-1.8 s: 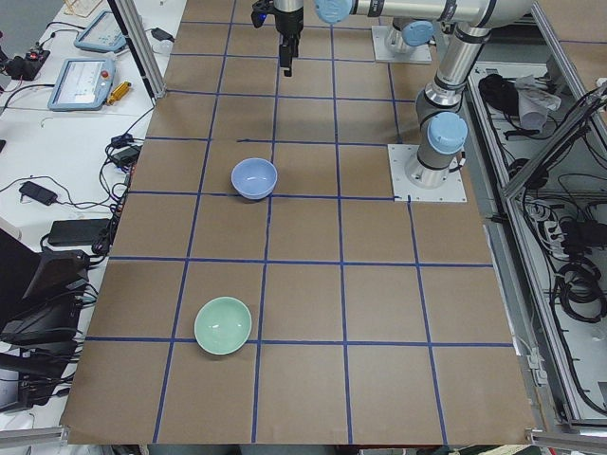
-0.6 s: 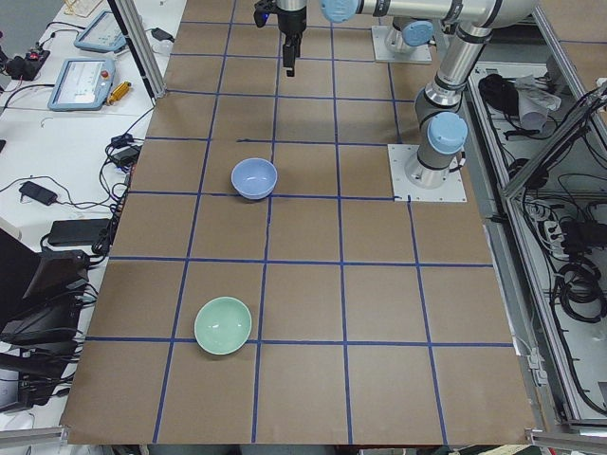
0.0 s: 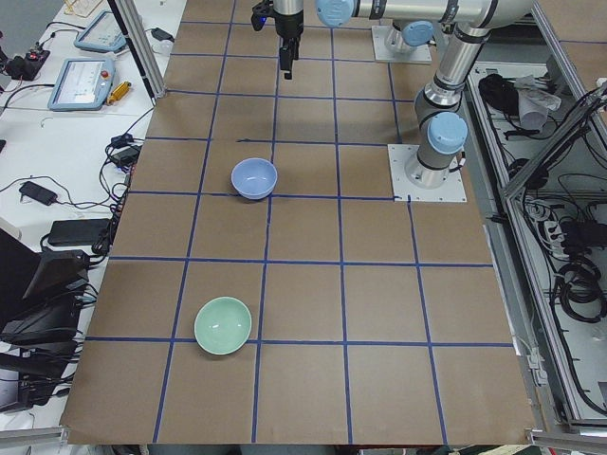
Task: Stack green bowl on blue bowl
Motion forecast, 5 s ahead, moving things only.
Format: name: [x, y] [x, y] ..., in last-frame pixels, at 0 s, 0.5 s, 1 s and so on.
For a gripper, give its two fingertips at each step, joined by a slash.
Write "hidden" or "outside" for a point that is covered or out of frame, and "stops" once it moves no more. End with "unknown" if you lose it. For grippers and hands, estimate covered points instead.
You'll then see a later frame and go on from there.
robot's left gripper: [288, 79]/[295, 61] [288, 85]/[295, 69] [278, 106]/[292, 90] [269, 130]/[288, 114] [258, 173]/[281, 156] [252, 206]/[279, 189] [252, 241]/[280, 223] [250, 274]/[279, 258] [239, 298]/[270, 285] [236, 315]/[267, 303] [235, 321]/[266, 310]

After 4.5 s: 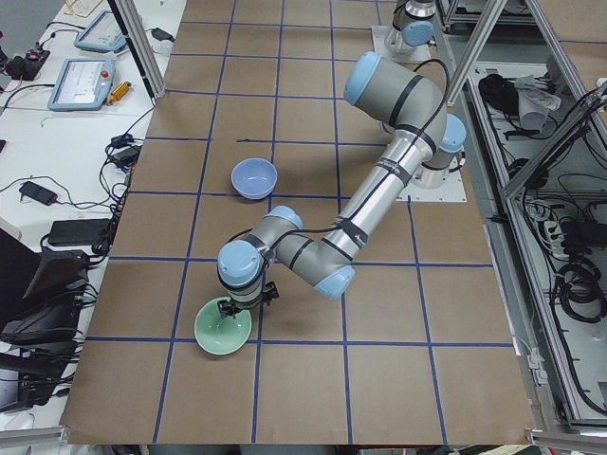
green bowl: [223, 325] [223, 325] [223, 325] [223, 325] [223, 327] [223, 330] [222, 333] [222, 336] [218, 308] [213, 268] [207, 228]
robot's left gripper: [236, 314]/[267, 302] [235, 321]/[266, 310] [234, 326]/[265, 315] [234, 330]/[263, 320] [237, 334]/[263, 325] [247, 333]/[252, 331] [247, 332]/[251, 331] [248, 331]/[251, 330] [249, 323]/[251, 322] [240, 281]/[242, 281] [231, 228]/[233, 227]

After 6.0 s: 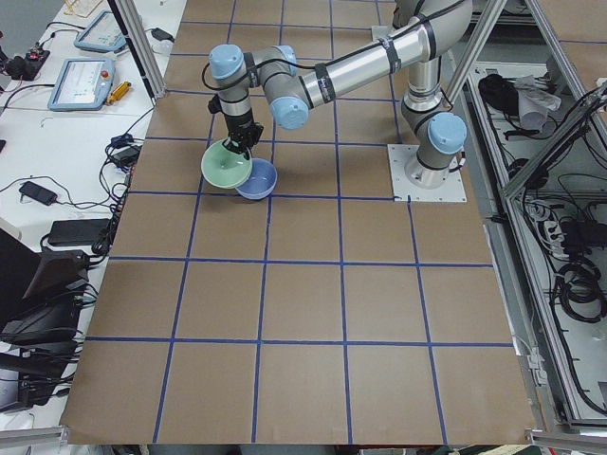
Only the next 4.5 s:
green bowl: [227, 165] [236, 168] [246, 172] [252, 174] stops
robot's left gripper: [250, 157]/[251, 156] [263, 163]/[264, 162] [268, 162]/[269, 162] [264, 163]/[273, 157] [256, 148]/[274, 134] [258, 131]/[270, 114] [266, 103]/[273, 86] [274, 77]/[279, 59] [281, 70]/[287, 52] [283, 72]/[289, 54]

